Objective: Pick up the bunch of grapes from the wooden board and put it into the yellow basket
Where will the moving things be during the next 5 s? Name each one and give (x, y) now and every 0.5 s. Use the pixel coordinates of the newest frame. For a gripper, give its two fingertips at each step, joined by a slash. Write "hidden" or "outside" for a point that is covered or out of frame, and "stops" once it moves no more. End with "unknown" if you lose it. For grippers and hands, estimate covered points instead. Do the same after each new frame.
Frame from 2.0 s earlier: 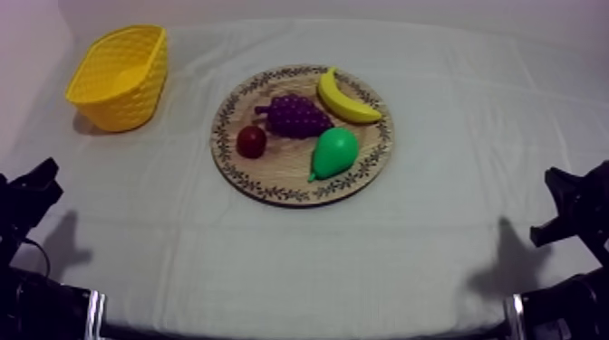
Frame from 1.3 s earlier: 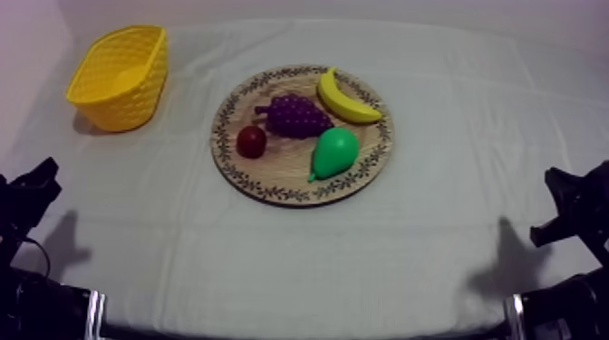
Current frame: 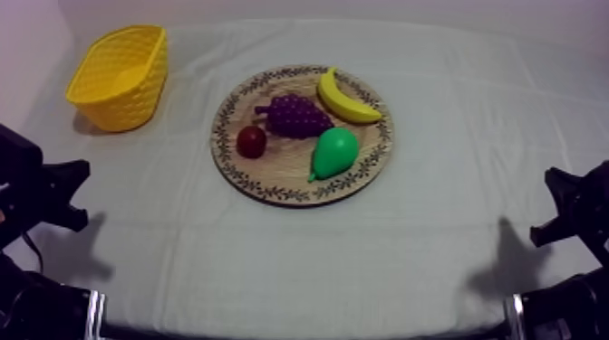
robot's left gripper: (87, 176)/(87, 176) (94, 133)/(94, 133) (132, 92)/(132, 92) (200, 63)/(200, 63) (257, 68)/(260, 76) (258, 55)/(274, 95) (270, 65)/(287, 117) (285, 85)/(298, 136) (296, 90)/(308, 139) (291, 89)/(303, 136) (292, 97)/(303, 140)

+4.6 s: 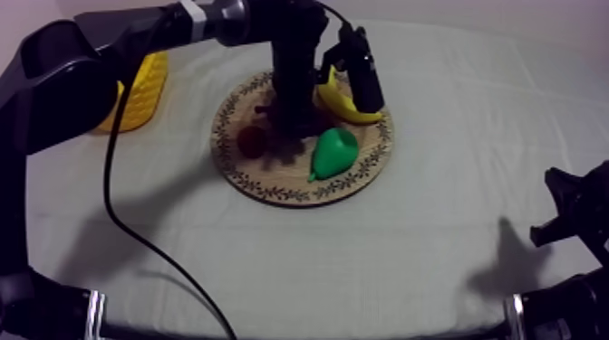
purple bunch of grapes: (295, 117) (293, 115) (291, 114) (260, 80) (229, 46) (187, 18) (115, 16) (94, 26) (113, 51) (131, 80) (132, 82)
robot's left gripper: (291, 88)/(303, 135) (293, 100)/(303, 139) (289, 99)/(299, 134) (284, 58)/(301, 98) (255, 32)/(281, 65) (175, 14)/(208, 32) (98, 21)/(131, 27) (82, 24)/(114, 27) (101, 52)/(133, 54) (101, 62)/(140, 64) (84, 58)/(128, 57)

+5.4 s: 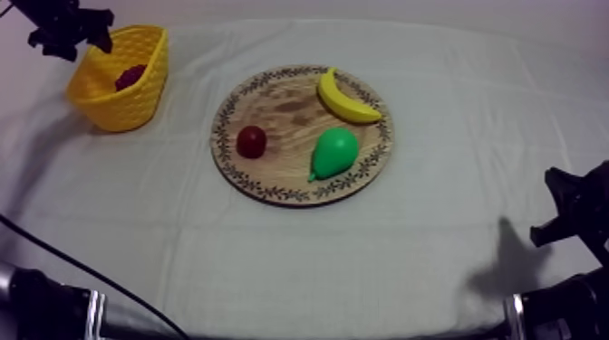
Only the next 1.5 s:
robot's left gripper: (73, 57)/(112, 55) (57, 77)/(92, 78) (49, 127)/(70, 128) (58, 171)/(63, 171)

